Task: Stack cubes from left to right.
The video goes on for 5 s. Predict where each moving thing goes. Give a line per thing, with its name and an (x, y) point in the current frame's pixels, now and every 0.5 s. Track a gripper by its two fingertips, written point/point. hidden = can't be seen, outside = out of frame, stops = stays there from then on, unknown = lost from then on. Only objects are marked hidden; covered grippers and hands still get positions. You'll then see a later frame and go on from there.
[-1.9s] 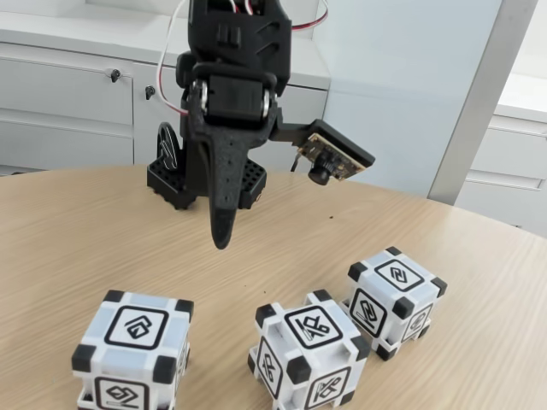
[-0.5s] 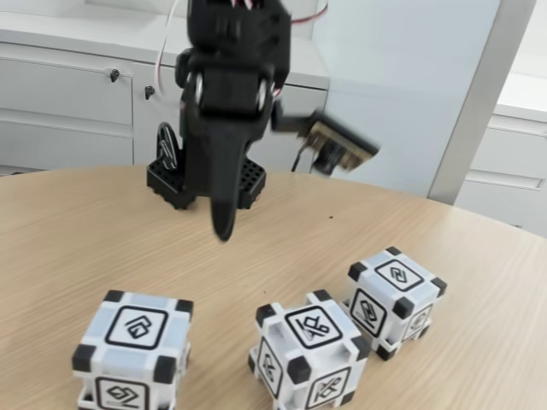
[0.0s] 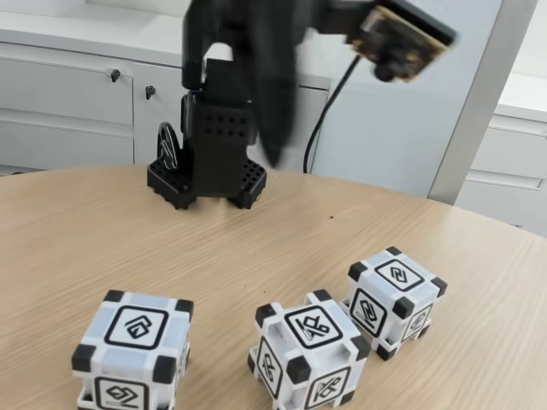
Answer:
white cube with interlocking loop symbol: (395, 302) (395, 302) (395, 302) (395, 302) (391, 300) (382, 294) (384, 280) (402, 255) (398, 233) (300, 225) (202, 216)
black robot gripper: (268, 159)/(274, 167) (357, 226)/(516, 214) (353, 239)/(460, 277) (348, 247)/(450, 291) (345, 256)/(438, 302) (346, 265)/(424, 310) (353, 262)/(423, 301) (370, 242)/(441, 266) (367, 224)/(433, 237) (285, 217)/(323, 230) (204, 211)/(212, 223)

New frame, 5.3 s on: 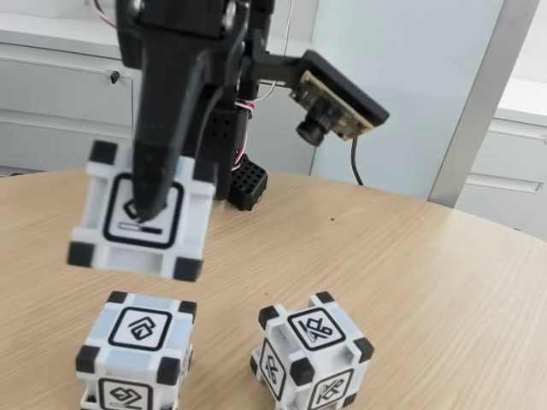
white cube with interlocking loop symbol: (144, 211) (151, 255) (151, 255) (121, 253) (118, 252) (115, 252) (110, 255) (112, 263) (111, 296) (108, 314) (108, 314)
white cube with crossed line symbol: (312, 354) (304, 354) (304, 354) (298, 354) stops
black robot gripper: (155, 207)/(145, 219) (162, 248)/(153, 267) (162, 248)/(153, 267) (137, 244)/(119, 263) (133, 244)/(115, 263) (132, 244)/(110, 264) (128, 246)/(104, 265) (131, 254)/(108, 274) (135, 262)/(111, 275) (179, 263)/(182, 272) (246, 262)/(296, 275)

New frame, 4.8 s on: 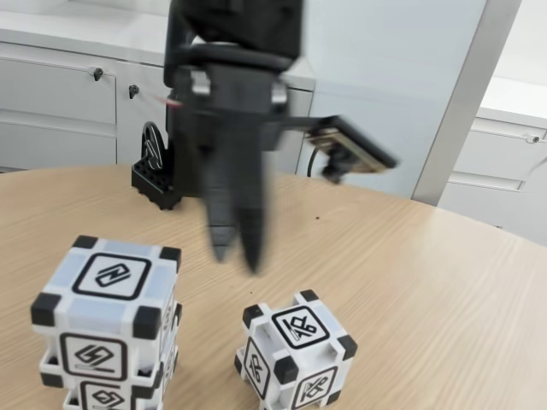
white cube with crossed line symbol: (295, 353) (295, 353) (295, 353) (293, 354) (291, 355) (288, 346) (278, 335) (310, 297) (342, 173) (328, 71) (280, 70)
black robot gripper: (220, 261)/(254, 272) (284, 264)/(359, 278) (270, 289)/(334, 340) (272, 311)/(326, 369) (273, 334)/(318, 398) (274, 334)/(311, 394) (268, 318)/(291, 369) (295, 280)/(327, 317) (311, 164)/(357, 165) (306, 73)/(339, 53) (269, 75)/(286, 63)

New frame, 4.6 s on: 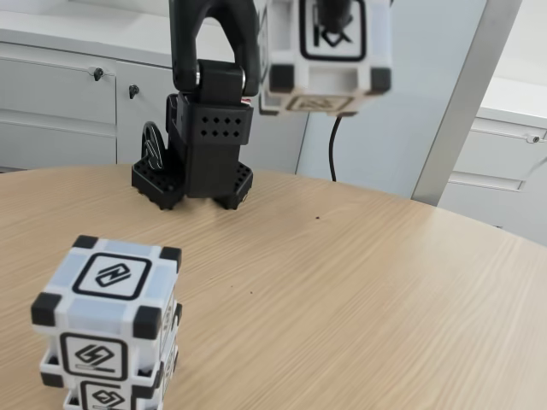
white cube with crossed line symbol: (323, 51) (270, 75) (217, 98) (200, 144) (196, 170) (163, 170) (122, 165) (99, 163) (100, 175) (109, 204) (113, 211)
black robot gripper: (304, 56)/(333, 32) (260, 80)/(274, 71) (216, 104)/(215, 109) (202, 146)/(196, 162) (200, 171)/(191, 190) (178, 170)/(146, 189) (151, 164)/(92, 182) (138, 161)/(65, 178) (137, 173)/(71, 192) (138, 200)/(91, 226) (139, 206)/(99, 234)

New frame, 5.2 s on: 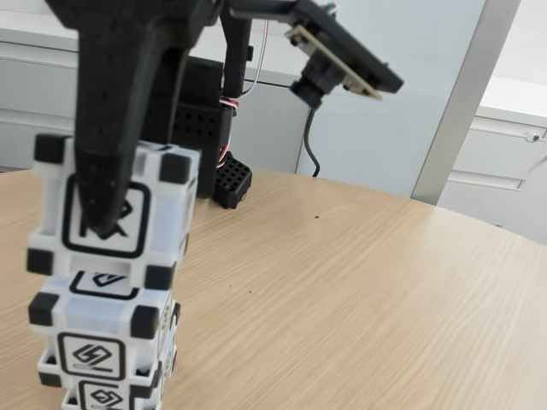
white cube with crossed line symbol: (114, 211) (126, 204) (128, 201) (127, 213) (121, 222) stops
black robot gripper: (139, 207)/(102, 234) (146, 201)/(117, 229) (146, 198)/(120, 225) (142, 211)/(118, 241) (139, 230)/(119, 273) (149, 169)/(117, 162) (170, 57)/(151, 36) outside outside (182, 180)/(179, 185) (184, 214)/(182, 221)

